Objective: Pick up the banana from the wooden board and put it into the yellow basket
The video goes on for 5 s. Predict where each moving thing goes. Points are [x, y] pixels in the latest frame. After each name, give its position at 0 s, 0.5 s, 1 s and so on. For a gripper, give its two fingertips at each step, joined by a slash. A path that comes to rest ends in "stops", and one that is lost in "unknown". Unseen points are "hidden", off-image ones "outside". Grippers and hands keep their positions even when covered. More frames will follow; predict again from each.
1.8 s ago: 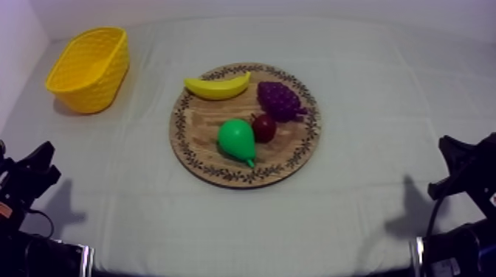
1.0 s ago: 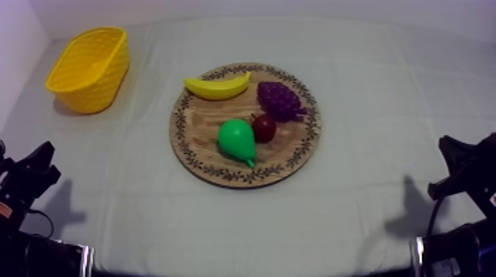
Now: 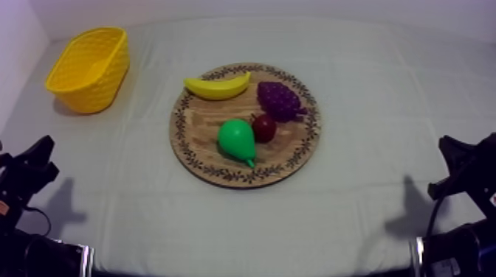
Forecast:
robot's left gripper: [51, 140]/[51, 140] [31, 85]/[31, 85] outside outside [139, 3]/[139, 3] [167, 25]/[167, 25] [176, 22]/[189, 60] [185, 32]/[199, 73] [206, 57]/[218, 96] [213, 69]/[224, 105] [214, 77]/[225, 109]

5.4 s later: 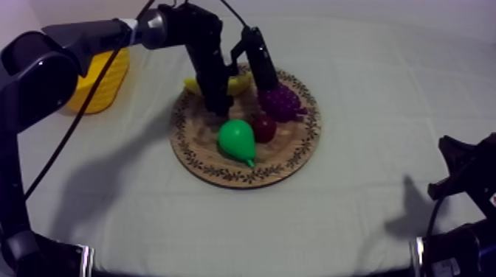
yellow banana: [218, 88] [213, 86] [204, 80] [114, 14] [70, 19] [71, 39] [80, 59] [88, 78] stops
robot's left gripper: [216, 85]/[226, 115] [221, 94]/[226, 108] [205, 80]/[211, 92] outside/[128, 9] [66, 17]/[75, 23] [65, 35]/[79, 44] [45, 18]/[67, 29] outside/[4, 5] outside [23, 123]/[23, 123] [54, 151]/[54, 151]

